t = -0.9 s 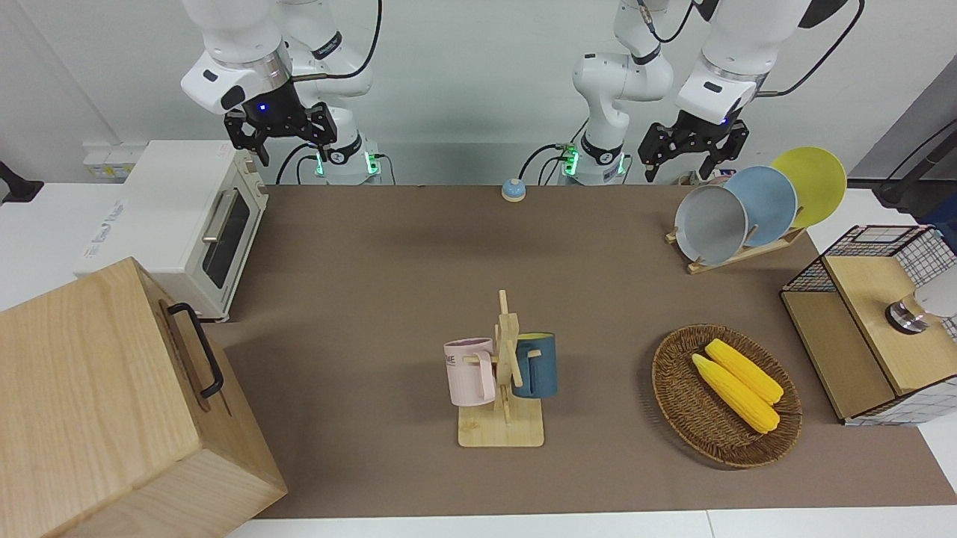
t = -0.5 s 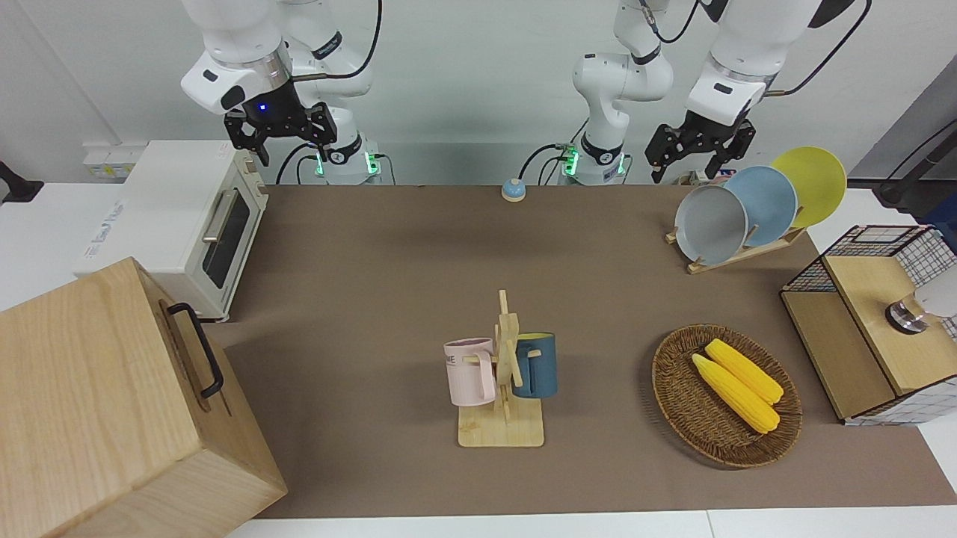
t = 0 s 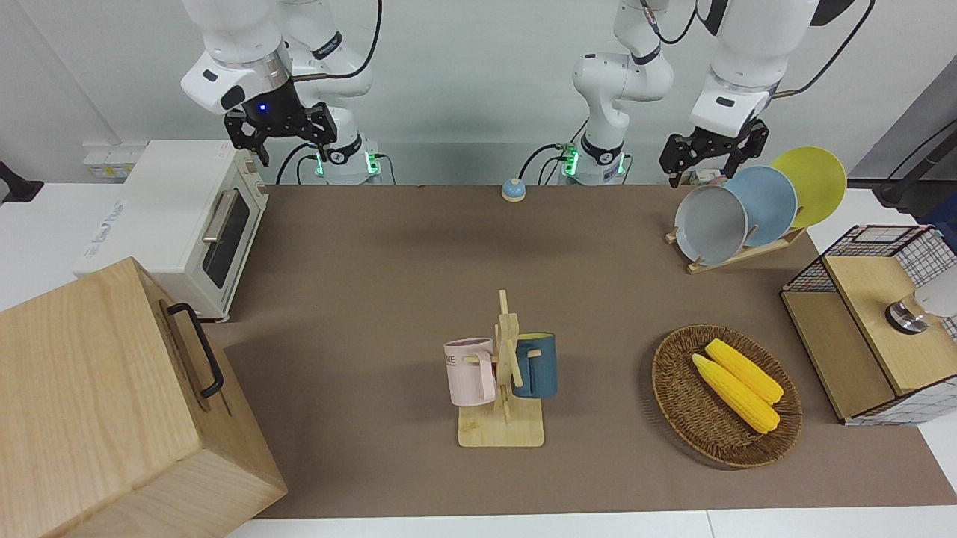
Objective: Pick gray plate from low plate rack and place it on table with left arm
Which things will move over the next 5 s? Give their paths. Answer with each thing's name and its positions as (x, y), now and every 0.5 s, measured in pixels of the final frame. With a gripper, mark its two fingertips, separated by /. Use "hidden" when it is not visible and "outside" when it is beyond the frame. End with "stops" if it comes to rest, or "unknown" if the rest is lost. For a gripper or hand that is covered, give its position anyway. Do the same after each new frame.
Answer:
gray plate: (710, 224) (710, 224) (710, 224) (710, 224) (710, 224) (718, 223) (717, 217) (678, 217) (638, 227) (630, 236) (622, 246)
robot's left gripper: (674, 184)/(724, 175) (704, 192)/(755, 175) (717, 200)/(763, 183) (723, 214)/(766, 198) (725, 221)/(755, 210) (741, 216)/(747, 214) (746, 201)/(752, 199) (688, 206)/(694, 205) (654, 228)/(659, 227) (633, 231)/(658, 230) (643, 226)/(684, 224)

